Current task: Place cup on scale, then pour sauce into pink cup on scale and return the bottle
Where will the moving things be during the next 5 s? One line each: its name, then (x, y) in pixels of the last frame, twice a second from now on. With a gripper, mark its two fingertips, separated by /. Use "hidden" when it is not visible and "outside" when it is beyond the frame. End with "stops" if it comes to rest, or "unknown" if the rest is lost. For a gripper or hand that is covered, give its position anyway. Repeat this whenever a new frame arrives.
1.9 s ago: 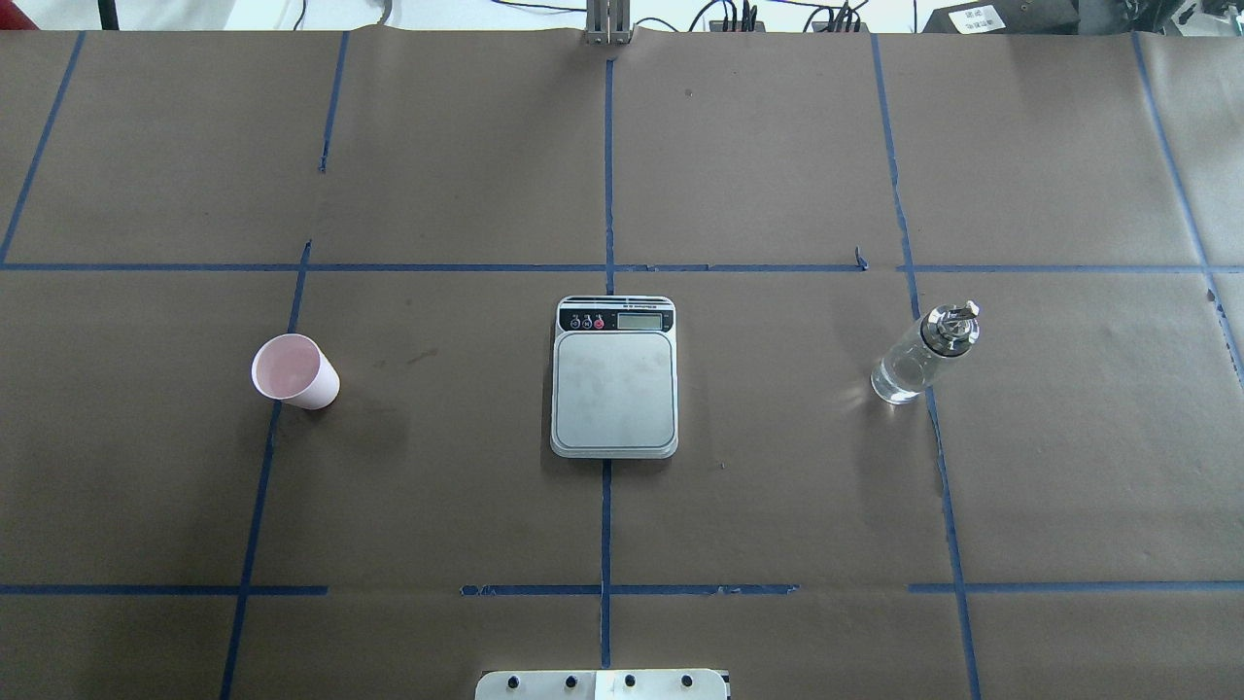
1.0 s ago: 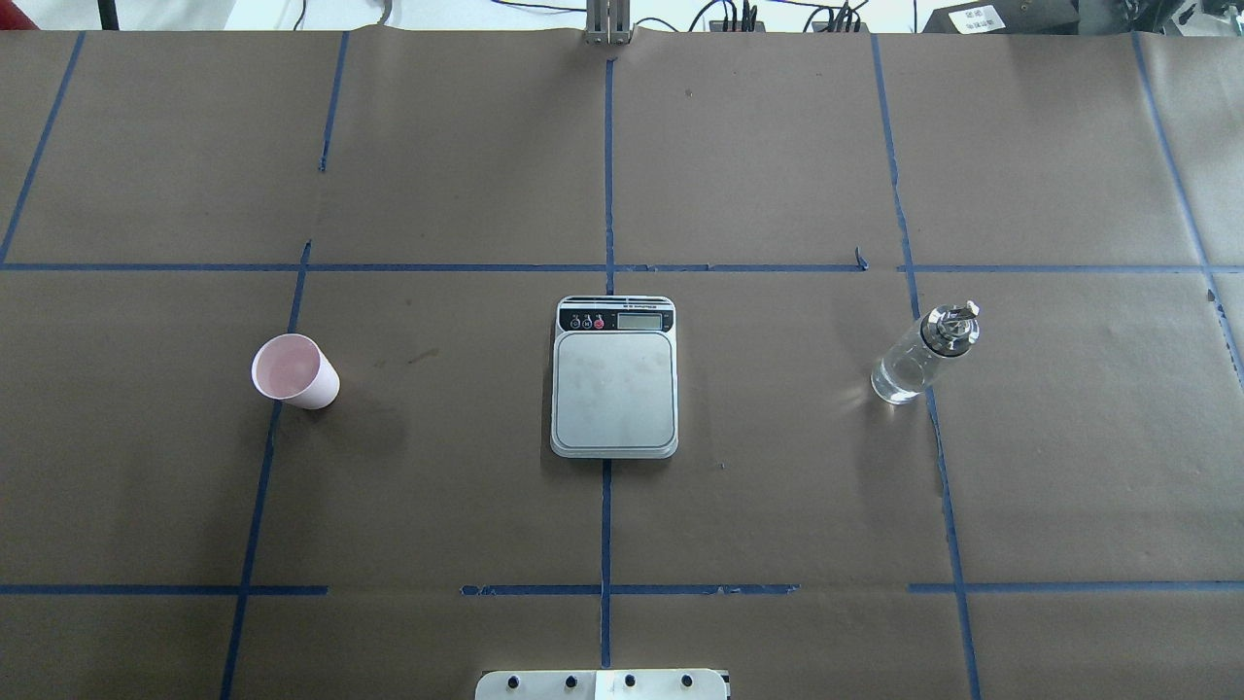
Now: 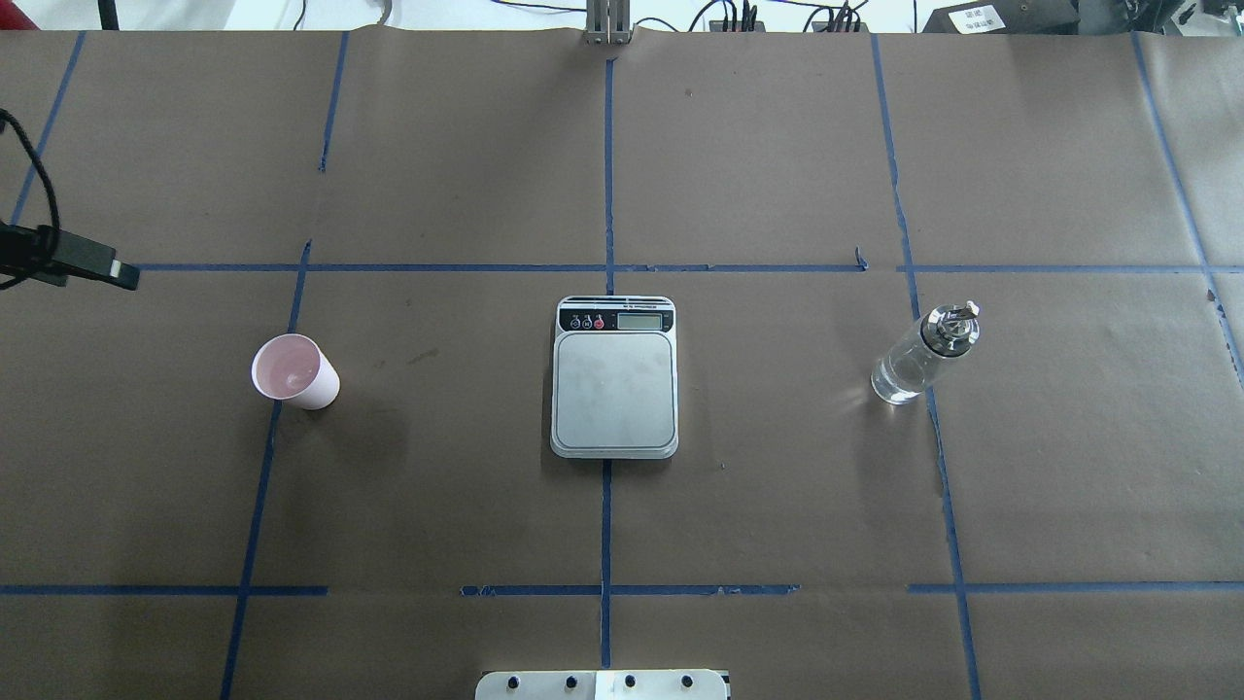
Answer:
pink cup: (295, 371) (295, 371) (295, 371) (295, 371) (295, 371) (296, 371) (358, 332) (529, 336) (605, 355) stops
robot's left gripper: (58, 273)/(125, 278) (179, 331)/(247, 331) (200, 337)/(265, 332) (224, 353)/(289, 348) (237, 373)/(300, 370) (263, 379)/(278, 378) (337, 330)/(340, 330) (508, 338)/(511, 337) (572, 362)/(575, 362) stops

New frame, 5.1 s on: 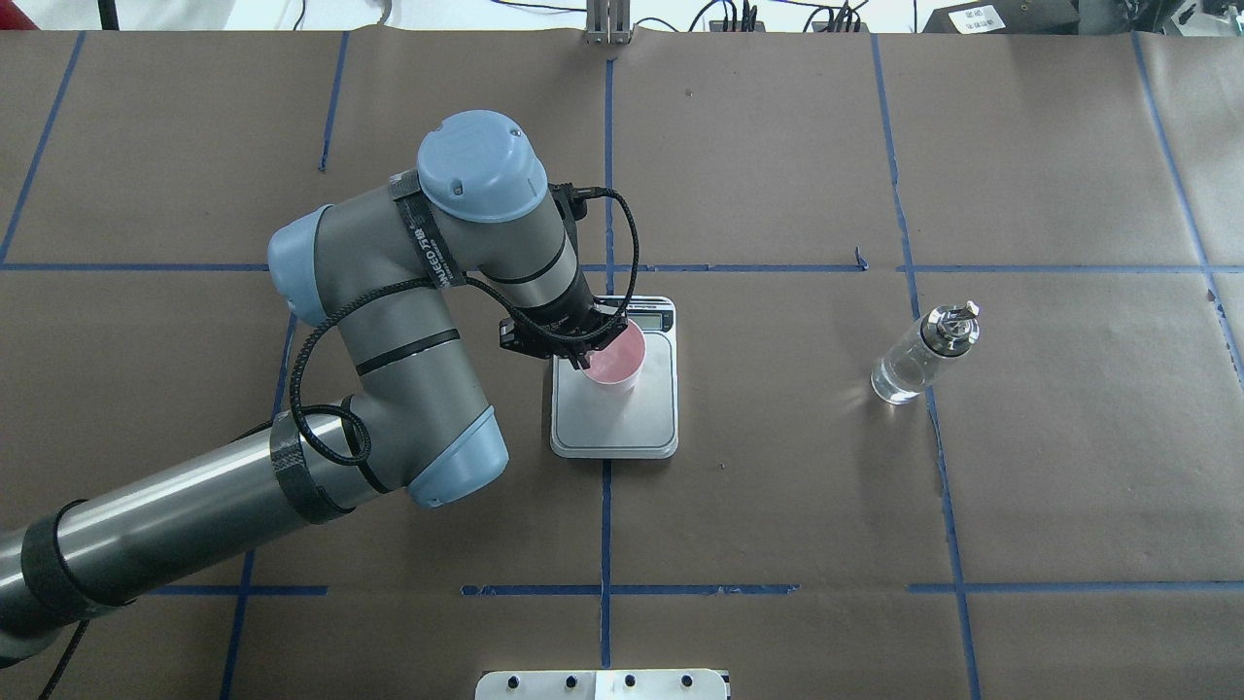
robot's left gripper: (579, 361)/(581, 360) (573, 360)/(601, 356) (533, 347)/(599, 338) (498, 322)/(564, 311) (413, 282)/(484, 279) (211, 203)/(282, 218) (65, 162)/(140, 190) (35, 154)/(113, 185) (23, 152)/(101, 183) stops
robot's right gripper: outside (1197, 312)/outside (1085, 348)/(1143, 336) (961, 415)/(1030, 402) (905, 433)/(980, 427) (910, 408)/(987, 404) (906, 404)/(982, 400) (883, 396)/(958, 393) (882, 393)/(957, 389) (891, 374)/(967, 371) (879, 360)/(954, 359)

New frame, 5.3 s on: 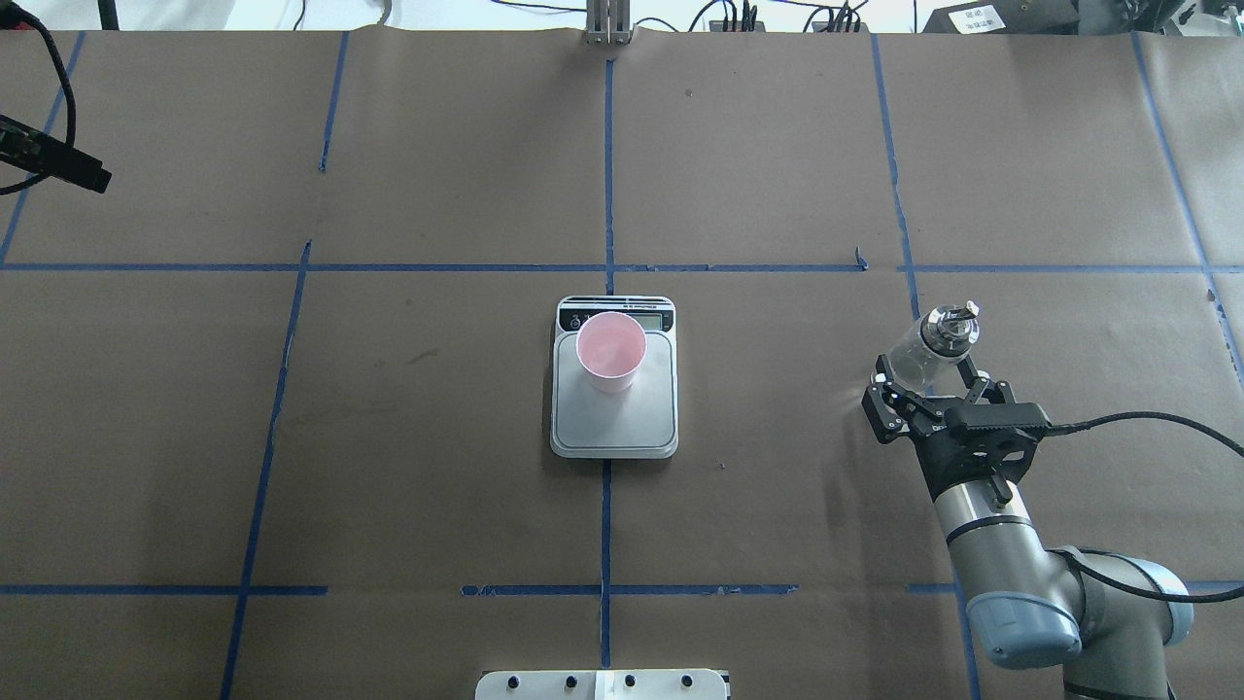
clear glass bottle with metal spout: (923, 356) (923, 356) (923, 356) (917, 353) (902, 336) (864, 312) (828, 296) (810, 281) (792, 266) (777, 260) (756, 283)
robot's left gripper: (21, 149)/(100, 181) (21, 149)/(100, 180) (20, 148)/(100, 180) (17, 147)/(97, 178) (18, 146)/(98, 177) (19, 146)/(99, 177) (20, 146)/(100, 177) (19, 148)/(99, 179) (18, 150)/(98, 180) (10, 149)/(95, 182) outside/(61, 187)
robot's right gripper: (881, 358)/(956, 356) (882, 355)/(956, 353) (873, 350)/(947, 349) (870, 344)/(931, 341) (859, 326)/(909, 318) (821, 304)/(874, 292) (761, 298)/(811, 283) (742, 295)/(792, 279) (737, 263)/(791, 244) (749, 267)/(799, 235) (737, 287)/(771, 246)

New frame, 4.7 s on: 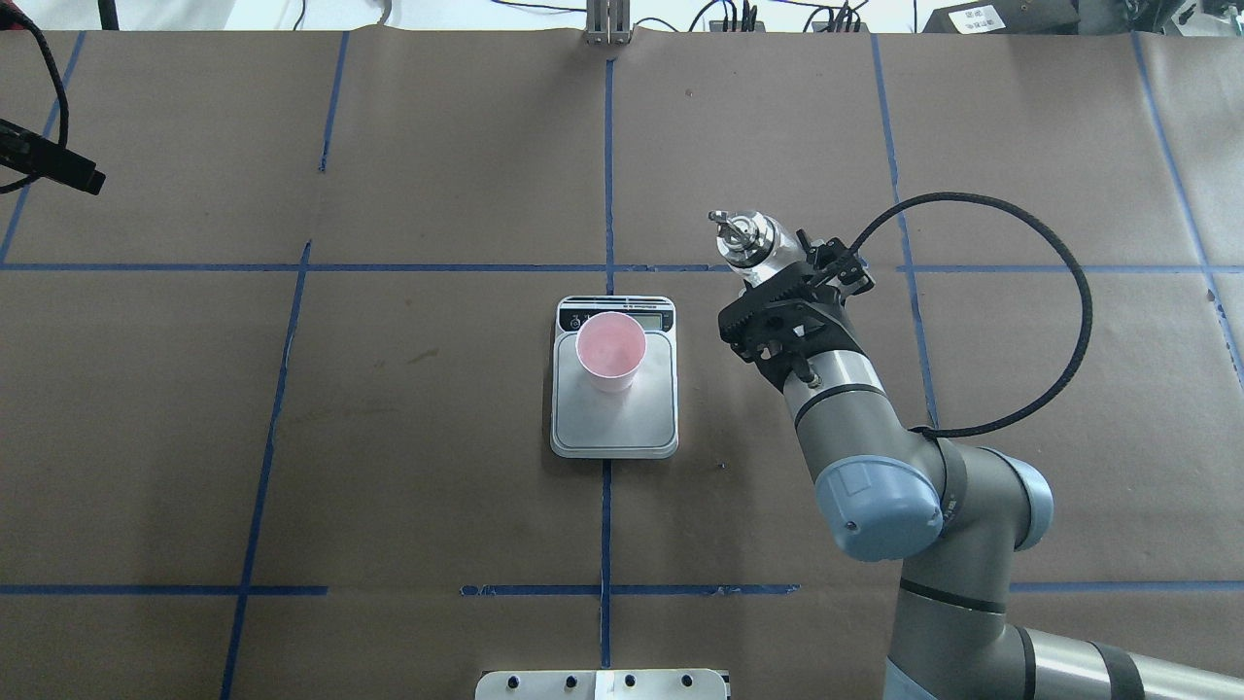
clear glass bottle with metal spout: (774, 262) (746, 291) (731, 285) (734, 274) (735, 268) (738, 266) (743, 266) (748, 271) (748, 286) (774, 302) (840, 311)
robot's left gripper: (2, 150)/(86, 186) outside/(49, 185) outside/(43, 183) outside/(43, 182) stops
robot's right gripper: (747, 273)/(791, 236) (732, 297)/(757, 254) (727, 291)/(738, 246) (734, 277)/(733, 232) (743, 270)/(729, 228) (748, 268)/(726, 229) (745, 266)/(726, 227) (749, 274)/(751, 234) (734, 292)/(761, 256) (741, 303)/(785, 275) (781, 305)/(839, 297)

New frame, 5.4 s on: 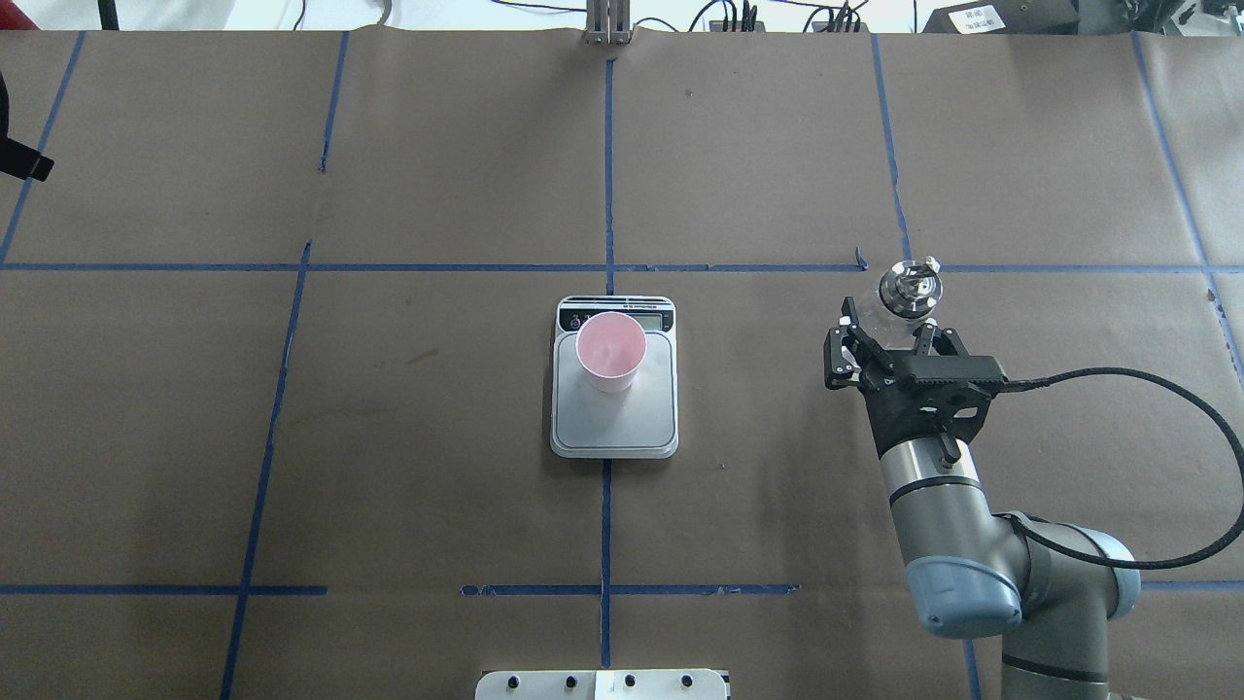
clear glass bottle with metal spout: (892, 319) (920, 332) (937, 339) (932, 351) stops
robot's right gripper: (846, 301)/(903, 301) (883, 311)/(935, 314) (900, 321)/(952, 323) (893, 334)/(945, 335) (896, 342)/(948, 342) (893, 347)/(949, 347) (886, 360)/(960, 359) (890, 390)/(966, 385) (919, 431)/(993, 422) (1015, 452)/(1086, 439) (1056, 446)/(1126, 434)

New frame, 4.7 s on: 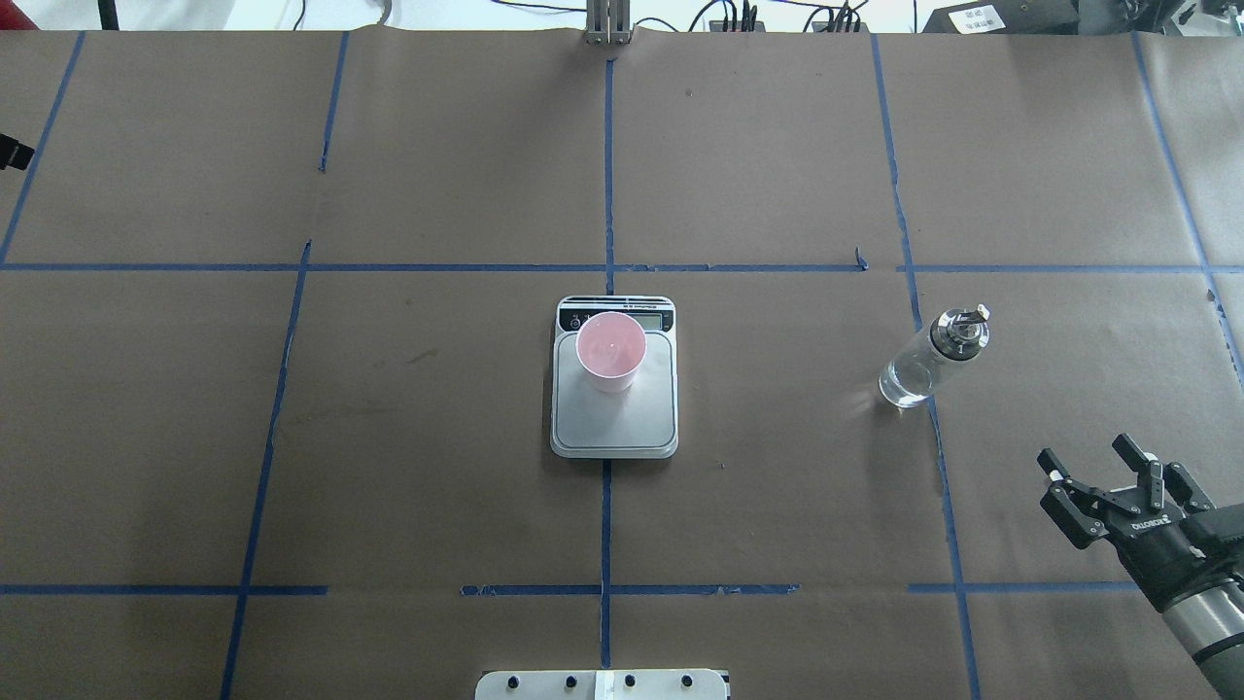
robot's left gripper: outside/(22, 156) outside/(18, 163) outside outside outside outside outside outside outside outside outside
robot's right gripper: (1041, 451)/(1112, 438) (1065, 436)/(1135, 425) (1099, 399)/(1173, 387) (1167, 355)/(1241, 340) outside outside outside outside outside outside outside

